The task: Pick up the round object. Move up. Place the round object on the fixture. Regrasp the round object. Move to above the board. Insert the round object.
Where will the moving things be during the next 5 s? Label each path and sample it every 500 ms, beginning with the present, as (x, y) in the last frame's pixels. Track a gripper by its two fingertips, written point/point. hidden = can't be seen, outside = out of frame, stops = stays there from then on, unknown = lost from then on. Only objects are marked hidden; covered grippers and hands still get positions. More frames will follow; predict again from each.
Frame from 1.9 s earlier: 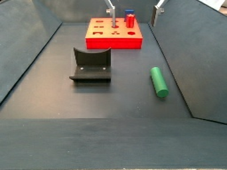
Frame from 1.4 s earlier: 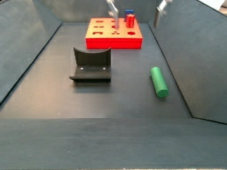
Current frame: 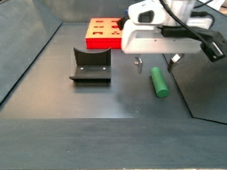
green cylinder: (159, 82) (159, 82) (159, 82) (158, 82) (158, 81) (156, 81) (159, 74) (161, 65) (164, 53) (168, 39) (169, 24)
gripper: (141, 72)/(167, 71) (140, 73)/(166, 73) (140, 76)/(165, 76) (145, 78)/(160, 78) (148, 78)/(159, 77) (147, 78)/(158, 78) (148, 71)/(159, 71) (149, 62)/(161, 62) (151, 51)/(164, 51) (155, 38)/(168, 39) (157, 23)/(171, 23)

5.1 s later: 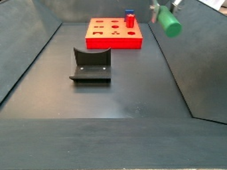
green cylinder: (168, 21) (151, 13) (137, 9) (126, 12) (115, 19) (106, 20) (98, 22) (93, 35) (93, 54) (92, 60) (92, 60)
gripper: (154, 21)/(168, 21) (140, 14)/(153, 14) (128, 11)/(141, 11) (118, 11)/(131, 11) (108, 15)/(121, 16) (99, 15)/(112, 15) (88, 15)/(102, 15) (86, 27)/(99, 27) (86, 48)/(98, 47) (86, 54)/(97, 53) (77, 49)/(103, 48)

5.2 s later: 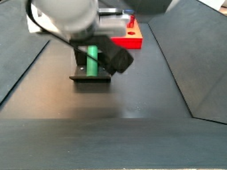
gripper: (76, 42)/(102, 41) (73, 22)/(102, 21) (74, 5)/(103, 2) (74, 6)/(103, 3) (74, 8)/(104, 4) (74, 7)/(105, 4) (74, 6)/(106, 4) (73, 4)/(106, 2) (78, 24)/(107, 21) (80, 44)/(108, 42) (81, 57)/(106, 55)

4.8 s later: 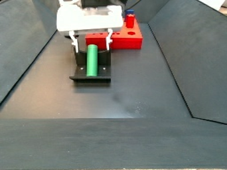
green cylinder: (92, 60) (93, 60) (92, 44) (92, 22) hidden hidden hidden hidden hidden hidden hidden
gripper: (81, 53)/(107, 51) (87, 57)/(99, 56) (87, 39)/(99, 39) (85, 18)/(98, 17) outside outside outside outside outside outside outside

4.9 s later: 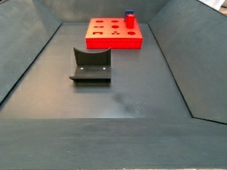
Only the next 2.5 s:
green cylinder: hidden (116, 0) (118, 7) (116, 12) (116, 17) (116, 18)
gripper: outside outside (114, 2)/(123, 3) (109, 10)/(118, 11) (111, 11)/(119, 11) (111, 19)/(119, 19)

